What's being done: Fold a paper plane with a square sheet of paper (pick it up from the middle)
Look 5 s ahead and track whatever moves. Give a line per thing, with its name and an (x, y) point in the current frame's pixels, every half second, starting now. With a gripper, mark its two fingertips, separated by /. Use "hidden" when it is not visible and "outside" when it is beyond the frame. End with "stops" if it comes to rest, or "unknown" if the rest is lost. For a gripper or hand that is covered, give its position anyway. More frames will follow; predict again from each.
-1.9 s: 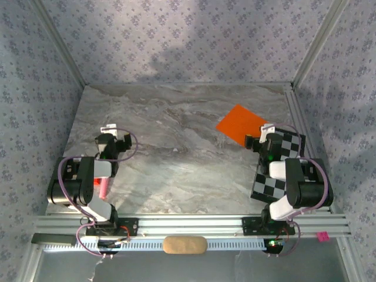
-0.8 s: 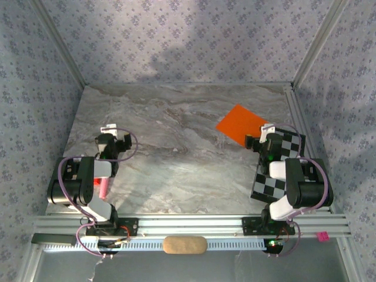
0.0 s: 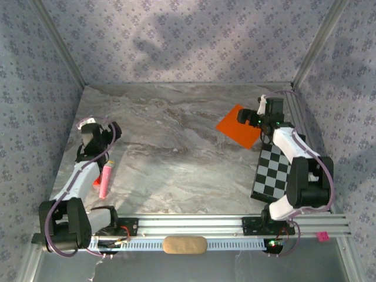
orange square paper: (243, 126) (242, 126) (242, 126) (226, 130) (201, 145) (192, 153) (191, 153) (185, 157) (183, 160) stops
robot's left gripper: (96, 136)/(114, 126) (121, 144)/(135, 133) (134, 146)/(149, 138) (149, 140)/(165, 135) (140, 137)/(157, 132) (132, 141)/(150, 135) (137, 144)/(153, 137) (142, 147)/(158, 141) (159, 146)/(173, 143) (173, 152)/(188, 152) (173, 155)/(189, 156)
robot's right gripper: (241, 115)/(259, 118) (230, 120)/(246, 129) (227, 125)/(243, 133) (214, 131)/(231, 135) (184, 154)/(200, 150) (189, 153)/(205, 151) (189, 158)/(205, 157) (182, 163)/(198, 160) (188, 157)/(204, 158) (208, 152)/(226, 156) (211, 155)/(228, 159)

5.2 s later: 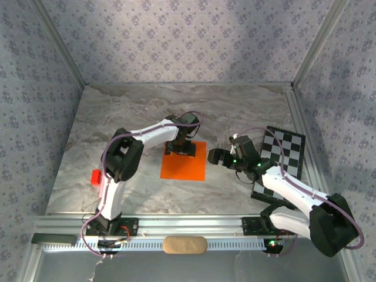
orange square paper: (183, 160) (183, 160) (184, 160) (184, 160) (184, 159) (188, 156) (196, 150) (201, 149) (200, 153) (200, 156) (196, 157)
robot's left gripper: (173, 155)/(189, 156) (174, 157)/(191, 158) (174, 157)/(191, 158) (175, 157)/(191, 158) (178, 157)/(188, 158) (182, 153)/(189, 153) (190, 145)/(196, 142) (195, 149)/(200, 146) (193, 154)/(199, 150) (189, 156)/(198, 152) (184, 154)/(192, 151)
robot's right gripper: (210, 155)/(227, 159) (209, 157)/(226, 161) (209, 157)/(226, 161) (209, 157)/(226, 161) (211, 155)/(228, 160) (214, 152)/(231, 158) (223, 148)/(240, 156) (216, 148)/(231, 156) (212, 151)/(223, 157) (210, 153)/(222, 157) (210, 155)/(221, 159)

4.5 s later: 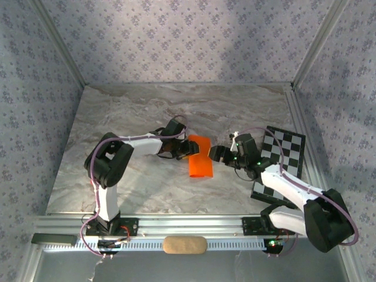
robot's left gripper: (189, 156)/(198, 152) (184, 154)/(192, 151) (180, 157)/(188, 155) stops

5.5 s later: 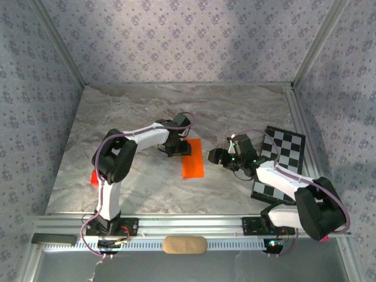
robot's left gripper: (177, 156)/(187, 155) (177, 156)/(187, 155) (177, 156)/(187, 155) (177, 156)/(187, 155) (177, 156)/(187, 155) (177, 156)/(187, 155) (178, 155)/(188, 154) (186, 145)/(187, 144) (189, 151)/(189, 151) (185, 157)/(186, 157) (188, 156)/(189, 156)
robot's right gripper: (209, 157)/(220, 161) (208, 159)/(216, 162) (207, 159)/(208, 160) (204, 158)/(205, 158) (197, 156)/(197, 156) stops

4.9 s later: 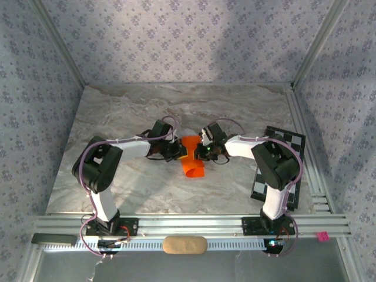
robot's left gripper: (187, 155)/(188, 155) (186, 163)/(187, 163) (188, 160)/(189, 160) (187, 167)/(187, 167) (188, 170)/(189, 170) (187, 173)/(188, 173) (185, 174)/(187, 174) (188, 175)/(190, 174) (185, 180)/(186, 180) (183, 153)/(185, 152) (187, 154)/(189, 153)

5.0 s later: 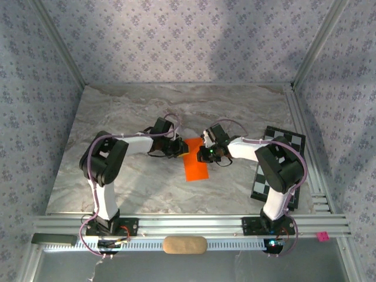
robot's left gripper: (187, 153)/(189, 152) (186, 154)/(188, 153) (187, 150)/(189, 149) (186, 148)/(188, 146) (184, 145)/(186, 144) (183, 144)/(185, 142) (182, 142)/(185, 141) (179, 139)/(181, 137) (191, 154)/(194, 153) stops
robot's right gripper: (199, 160)/(199, 160) (199, 160)/(199, 160) (199, 160)/(199, 160) (199, 160)/(199, 160) (199, 160)/(199, 160) (199, 160)/(199, 160) (199, 160)/(199, 160) (199, 160)/(199, 160) (199, 160)/(199, 160) (205, 158)/(210, 159) (206, 170)/(213, 173)

